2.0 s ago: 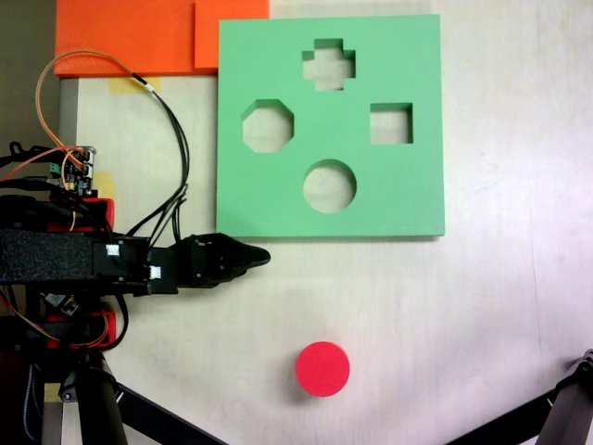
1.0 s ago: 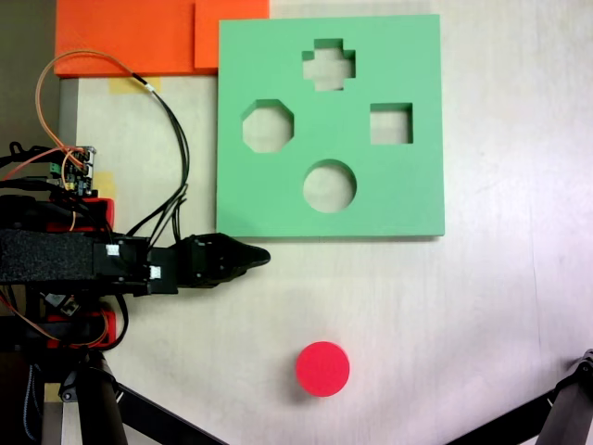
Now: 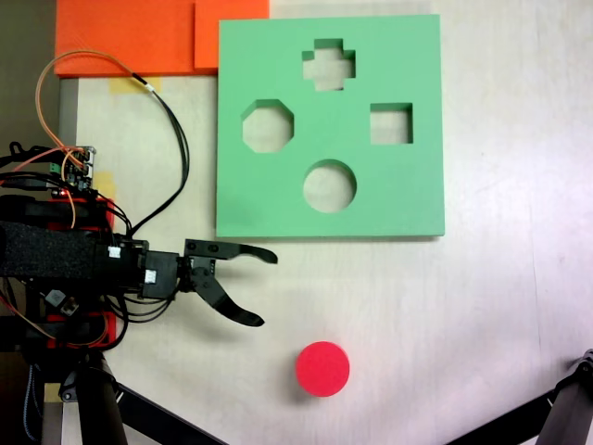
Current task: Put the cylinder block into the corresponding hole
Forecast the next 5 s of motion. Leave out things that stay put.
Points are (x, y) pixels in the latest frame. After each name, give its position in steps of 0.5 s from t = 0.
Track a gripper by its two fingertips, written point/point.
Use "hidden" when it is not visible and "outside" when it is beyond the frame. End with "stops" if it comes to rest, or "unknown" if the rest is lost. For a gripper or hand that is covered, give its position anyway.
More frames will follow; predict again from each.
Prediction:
red cylinder block: (322, 369) (322, 369) (322, 369) (322, 369) (327, 370) (332, 371) (337, 372) (357, 362) (359, 360) (361, 355) (363, 343)
gripper: (280, 304)/(268, 270) (275, 322)/(258, 263) (307, 343)/(296, 280) (336, 365)/(325, 300) (340, 377)/(334, 310) (347, 386)/(344, 319) (359, 389)/(355, 323) (373, 374)/(366, 324) (369, 379)/(363, 326) (387, 383)/(382, 329) (385, 365)/(378, 325)

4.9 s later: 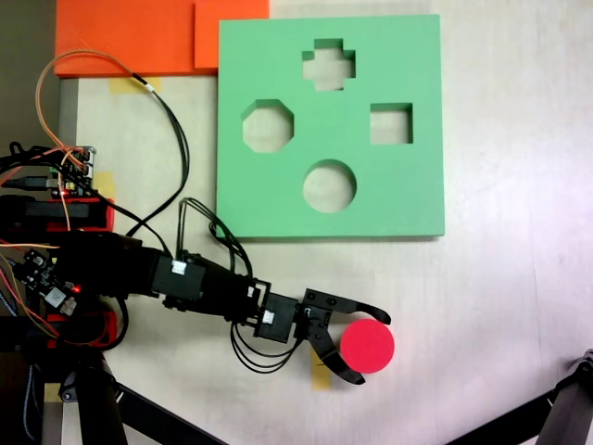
red cylinder block: (367, 346) (348, 331) (332, 279) (318, 195) (320, 185) (326, 181) stops
gripper: (388, 366)/(382, 326) (374, 360)/(369, 319) (352, 299)/(345, 260) (346, 191)/(322, 167) (349, 192)/(318, 173) (356, 188)/(323, 170) (358, 179)/(323, 164) (363, 183)/(324, 166) (348, 189)/(303, 165) (310, 233)/(297, 207) (284, 271)/(264, 263)

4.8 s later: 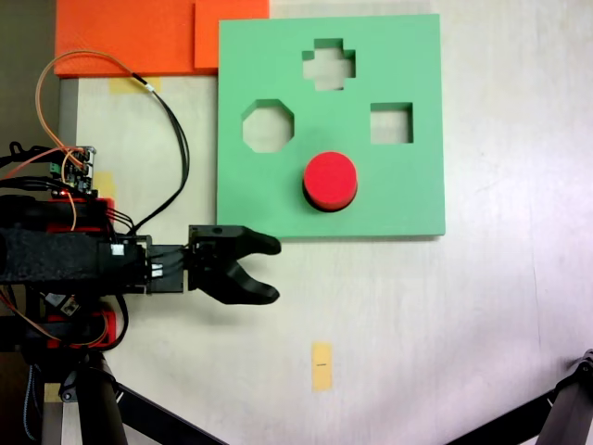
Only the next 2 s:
gripper: (295, 271)/(278, 253) (281, 266)/(253, 267) (259, 270)/(222, 270) stops

